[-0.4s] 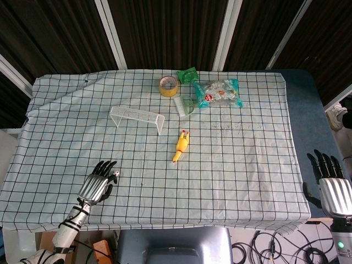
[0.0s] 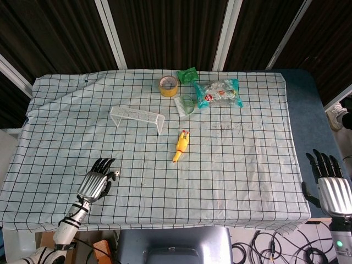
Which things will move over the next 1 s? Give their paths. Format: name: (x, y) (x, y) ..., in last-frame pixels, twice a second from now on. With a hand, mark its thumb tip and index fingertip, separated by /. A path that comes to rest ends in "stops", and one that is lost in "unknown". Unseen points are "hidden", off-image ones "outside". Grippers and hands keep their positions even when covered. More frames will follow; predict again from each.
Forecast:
miniature soccer ball: (117, 174) (122, 152) (129, 118)
left robot hand: (109, 182)/(114, 179) (113, 160)/(119, 149) (115, 150)/(120, 126)

